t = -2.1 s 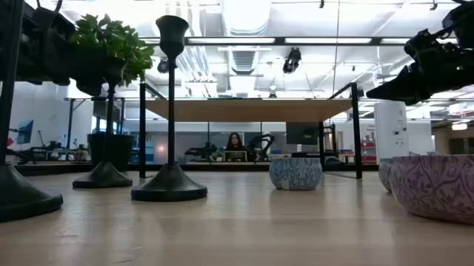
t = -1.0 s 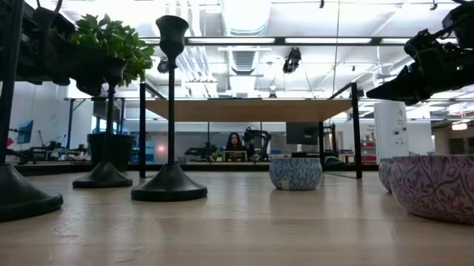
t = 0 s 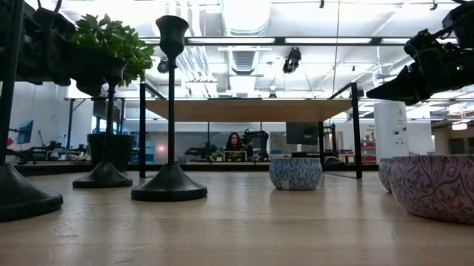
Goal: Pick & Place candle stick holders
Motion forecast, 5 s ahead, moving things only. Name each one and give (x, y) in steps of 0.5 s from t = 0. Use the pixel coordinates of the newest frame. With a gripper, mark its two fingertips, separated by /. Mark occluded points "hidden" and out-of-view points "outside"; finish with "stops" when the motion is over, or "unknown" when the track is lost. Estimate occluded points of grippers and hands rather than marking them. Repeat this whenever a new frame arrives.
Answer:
robot's left gripper: (122, 74)/(108, 63) (124, 73)/(113, 62) (115, 26)/(101, 8) outside (89, 39)/(75, 24) (99, 78)/(91, 63) (99, 92)/(98, 82) (67, 85)/(61, 74) (71, 109)/(64, 102) (91, 122)/(85, 117) (104, 117)/(99, 113)

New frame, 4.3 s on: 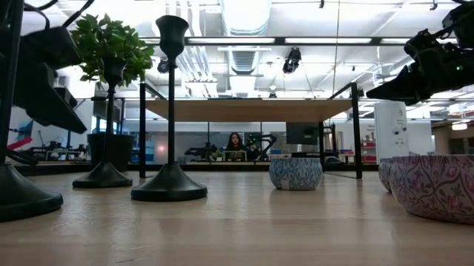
short black candlestick holder: (109, 126) (109, 126) (109, 126) (109, 126) (118, 100) (127, 74) (183, 21) (203, 52) (198, 64) (192, 75) (191, 80)
robot's left gripper: (83, 124)/(78, 119) (101, 113)/(95, 109) (112, 113)/(107, 109) (112, 115)/(109, 113) (116, 110)/(115, 110) (133, 59)/(133, 59) (183, 12)/(183, 12) (204, 46)/(204, 46) (196, 61)/(196, 61) (193, 69)/(193, 69) (193, 72)/(193, 72)

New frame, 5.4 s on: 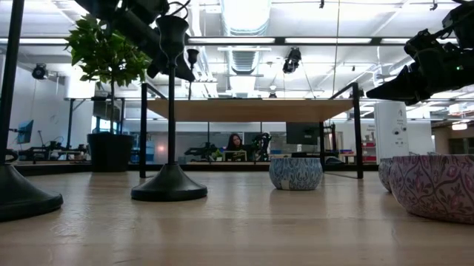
robot's left gripper: (192, 77)/(192, 77) (191, 79)/(193, 78) (189, 73)/(191, 71) (182, 75)/(187, 73) (160, 58)/(164, 54) outside outside outside outside (0, 3)/outside (7, 31)/outside

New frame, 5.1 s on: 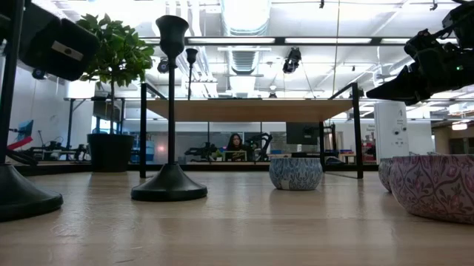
tall black candlestick holder: (8, 85) (8, 85) (8, 85) (5, 84) (20, 67) (47, 39) (75, 16) (107, 11) (138, 5) (169, 7) (196, 24)
robot's left gripper: (8, 41)/outside (32, 34)/outside (32, 29)/outside (17, 17)/(14, 16) (23, 19)/(22, 18) (27, 11)/(26, 10) outside outside outside outside (199, 11)/(199, 10)

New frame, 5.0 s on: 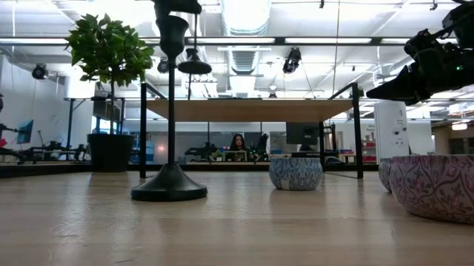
tall black candlestick holder: (196, 24) (210, 44) (209, 55) (206, 62) (206, 66) stops
robot's left gripper: (199, 11)/(199, 10) (212, 32)/(212, 31) (210, 42)/(210, 42) (208, 51)/(208, 50) (209, 55)/(209, 54) (208, 56)/(208, 56) (207, 61)/(207, 59) (207, 59)/(208, 58) (207, 60)/(208, 57) (199, 51)/(200, 46) (163, 45)/(161, 38)

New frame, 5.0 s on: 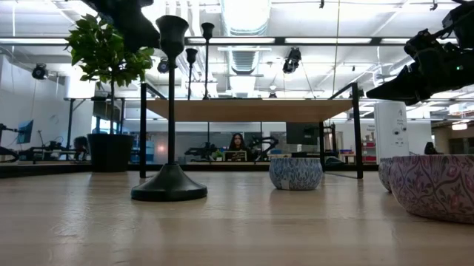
robot's left gripper: (163, 45)/(161, 38) outside outside outside (74, 62)/(46, 48) (113, 81)/(91, 70) (144, 93)/(125, 88) (167, 103)/(150, 99) (179, 99)/(164, 92) (183, 89)/(168, 81) (176, 85)/(176, 85)

